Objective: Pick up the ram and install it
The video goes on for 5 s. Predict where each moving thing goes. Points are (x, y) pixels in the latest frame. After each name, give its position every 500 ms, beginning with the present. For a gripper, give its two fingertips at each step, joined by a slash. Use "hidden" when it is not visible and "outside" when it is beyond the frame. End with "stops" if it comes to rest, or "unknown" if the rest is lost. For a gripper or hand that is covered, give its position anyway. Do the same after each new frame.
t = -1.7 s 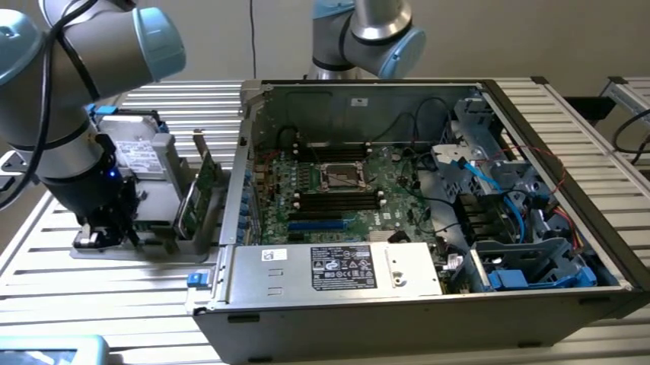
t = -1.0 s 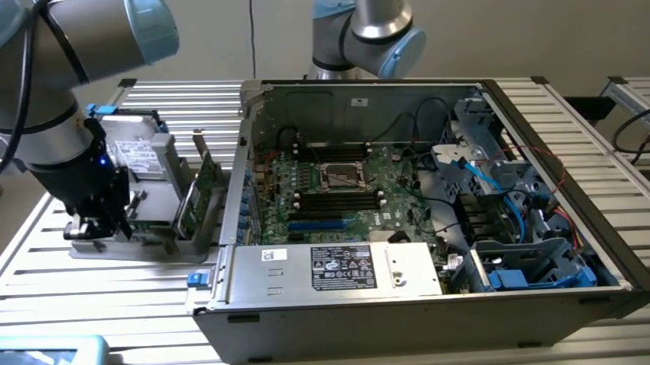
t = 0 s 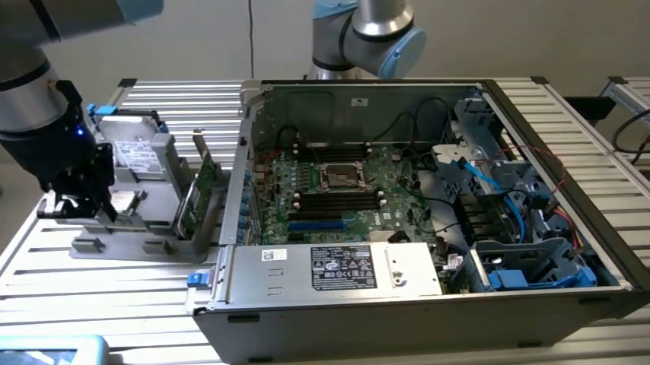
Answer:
green RAM stick: (101, 221) (94, 214) (91, 206) (94, 197) (97, 189) (100, 180) (104, 171) (111, 162) (128, 158) (148, 155) (169, 154)
gripper: (108, 219)/(107, 221) (101, 211)/(100, 213) (101, 206)/(99, 208) (103, 200)/(102, 202) (109, 190)/(107, 193) (115, 179)/(114, 181) (121, 169)/(120, 171) (130, 160)/(128, 163) (146, 154)/(145, 156) (168, 153)/(167, 155) (190, 153)/(190, 155)

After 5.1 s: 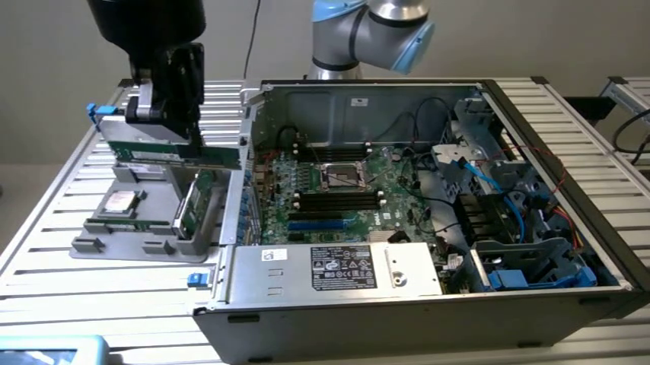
green RAM stick: (174, 154) (196, 155) (219, 154) (242, 153) (260, 150) (279, 147) (298, 144) (315, 141) (330, 138) (342, 135) (347, 130)
gripper: (195, 153)/(194, 155) (217, 153)/(216, 155) (239, 153)/(238, 155) (260, 152)/(260, 154) (282, 153)/(282, 155) (301, 149)/(301, 152) (315, 143)/(315, 145) (332, 140)/(332, 142) (346, 137)/(347, 139) (357, 133)/(357, 134) (362, 127)/(362, 129)

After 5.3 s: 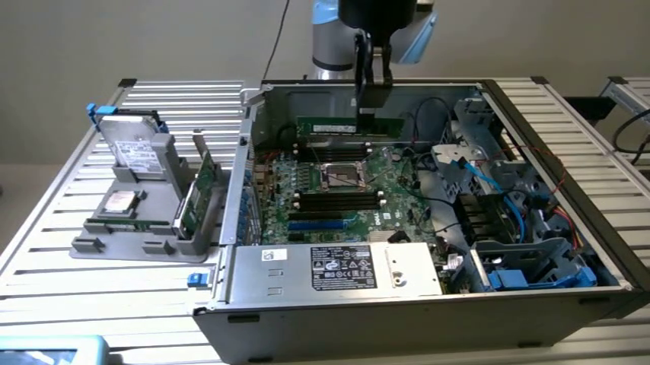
gripper: (364, 124)/(364, 126) (363, 118)/(363, 120) (361, 114)/(362, 115) (360, 114)/(360, 116) (359, 115)/(359, 116) (359, 118)/(359, 120) (358, 121)/(358, 122) (358, 124)/(358, 126) (357, 128)/(357, 130) (357, 133)/(357, 134) (356, 137)/(356, 138)

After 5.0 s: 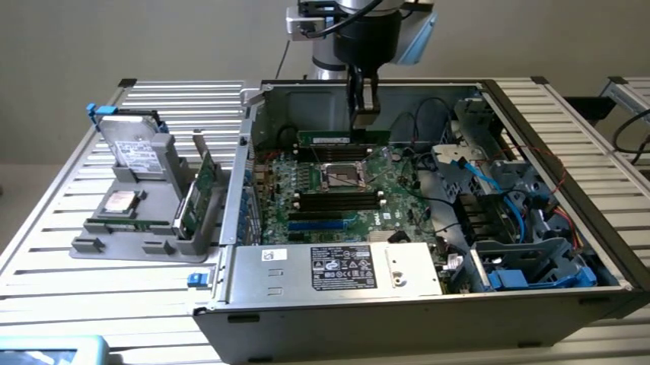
green RAM stick: (343, 138) (343, 141) (343, 145) (342, 149) (342, 153) (342, 157) (342, 160) (341, 162) (341, 164) (341, 166) (341, 169)
gripper: (356, 137)/(356, 138) (355, 139)/(356, 140) (355, 143)/(355, 145) (355, 147)/(355, 149) (355, 151)/(355, 153) (354, 155)/(355, 157) (354, 159)/(354, 160) (353, 161)/(353, 162) (353, 162)/(353, 163) (353, 165)/(353, 167) (353, 168)/(353, 170)

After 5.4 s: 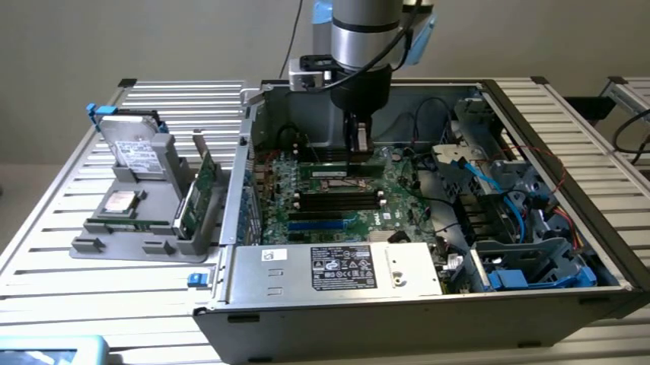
green RAM stick: (341, 171) (341, 174) (341, 177) (341, 180) (341, 182) (341, 185) stops
gripper: (352, 171)/(353, 172) (352, 174)/(352, 176) (352, 176)/(352, 178) (352, 179)/(352, 180) (351, 181)/(352, 182) (351, 184)/(352, 185) stops

